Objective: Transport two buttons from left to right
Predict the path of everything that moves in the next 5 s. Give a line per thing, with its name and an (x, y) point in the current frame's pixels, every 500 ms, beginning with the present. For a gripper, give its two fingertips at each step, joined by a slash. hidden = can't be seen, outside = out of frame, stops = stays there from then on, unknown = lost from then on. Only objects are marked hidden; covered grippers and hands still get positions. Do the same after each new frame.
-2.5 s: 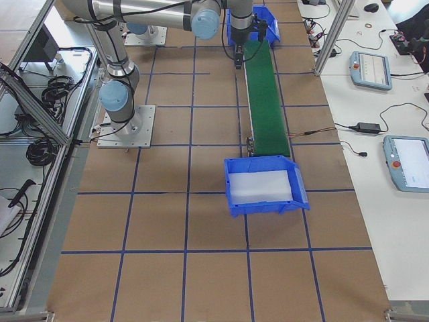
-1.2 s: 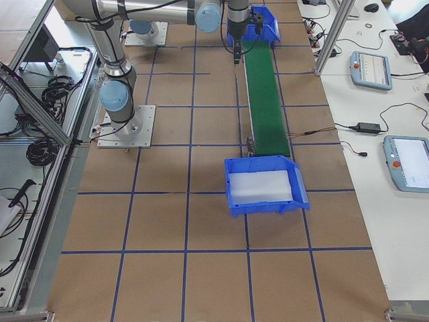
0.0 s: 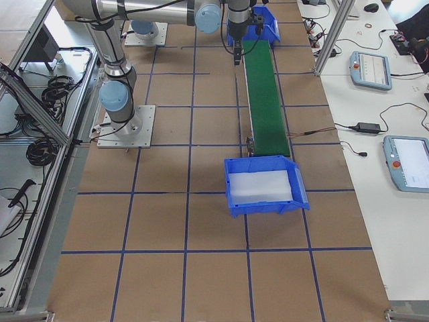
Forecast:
right gripper: outside outside outside outside (257, 40)/(257, 37) (257, 38)/(257, 34) (258, 35)/(258, 31) (259, 30)/(259, 27) (261, 22)/(261, 18) (262, 17)/(262, 13) (262, 21)/(262, 17)

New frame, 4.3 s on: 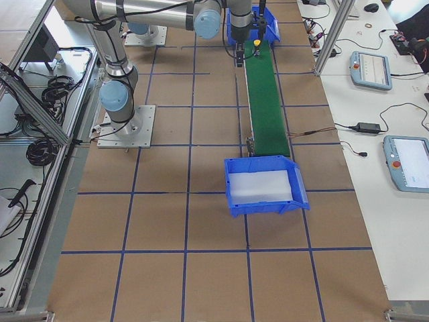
yellow push button: (257, 47) (257, 49) (257, 50) (257, 52) (258, 54) (258, 56) (258, 57) (259, 59) (259, 61) (259, 63) (259, 64)
right gripper: (262, 16)/(262, 12) (262, 20)/(262, 16) (262, 24)/(262, 20) (262, 27)/(261, 24) (262, 29)/(261, 25) (262, 27)/(261, 23) (259, 26)/(259, 23) (257, 25)/(257, 22) (255, 27)/(255, 23) (257, 37)/(257, 34) (258, 42)/(258, 38)

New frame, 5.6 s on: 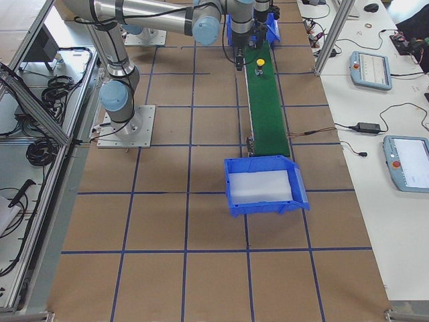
yellow push button: (259, 66) (260, 68) (260, 70) (260, 72) (261, 74) (261, 76) (261, 78) (262, 80) (262, 82) (262, 84) (262, 86)
left gripper: (239, 70)/(239, 66) (240, 69)/(240, 65) (241, 69)/(241, 65) (246, 69)/(246, 65) (251, 69)/(251, 65) (255, 72)/(255, 68) (258, 78)/(258, 73) (260, 81)/(260, 77) (262, 85)/(262, 80) (263, 88)/(263, 83) (264, 89)/(264, 85)

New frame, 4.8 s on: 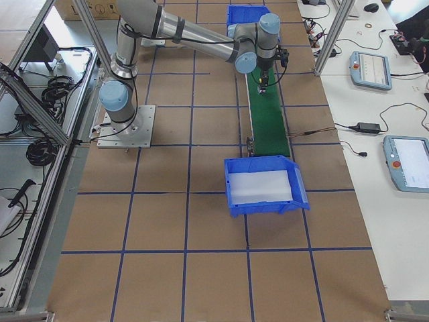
yellow push button: (262, 85) (262, 87) (263, 88) (263, 95) (264, 104) (262, 137) (260, 171) (259, 183) stops
red push button: hidden hidden hidden hidden (259, 66) (259, 68) (259, 70) (260, 72) (260, 74) (260, 76) (260, 77)
left gripper: (263, 89)/(263, 85) (264, 90)/(264, 86) (265, 90)/(265, 87) (266, 97)/(266, 93) (267, 106)/(267, 102) (267, 140)/(266, 135) (267, 175)/(266, 171) (267, 187)/(265, 183) (266, 186)/(265, 181) (270, 181)/(268, 176) (275, 174)/(273, 168)

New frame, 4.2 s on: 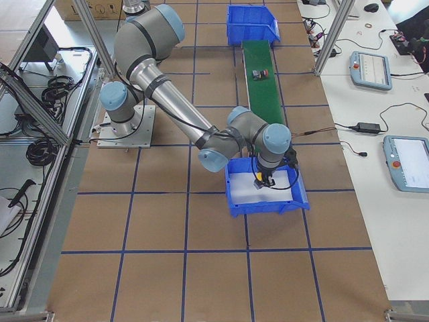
red push button: (260, 74) (260, 76) (261, 78) (261, 80) (261, 82) (261, 83) (262, 85) (262, 87) (262, 89) (263, 91) (263, 93)
left gripper: (266, 185)/(265, 180) (272, 178)/(270, 173) (278, 171)/(275, 165) (282, 161)/(280, 154) (277, 127)/(275, 121) (271, 95)/(270, 90) (264, 94)/(264, 88) (260, 93)/(260, 88) (261, 94)/(261, 89) stops

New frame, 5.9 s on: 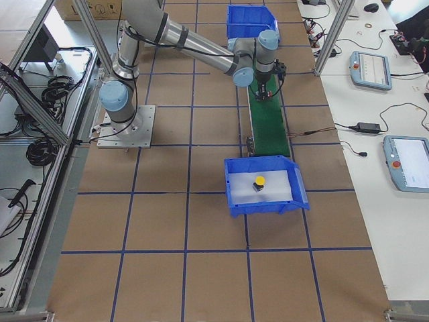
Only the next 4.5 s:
red push button: (264, 95) (267, 87) (269, 105) (267, 131) (265, 157) (265, 174) (269, 177) (273, 176) (277, 175) (281, 174)
left gripper: (262, 99)/(261, 95) (265, 90)/(264, 86) (267, 110)/(266, 105) (267, 137)/(265, 132) (266, 164)/(265, 158) (267, 182)/(265, 176) (270, 185)/(268, 180) (272, 186)/(269, 180) (274, 186)/(271, 179) (276, 187)/(272, 179)

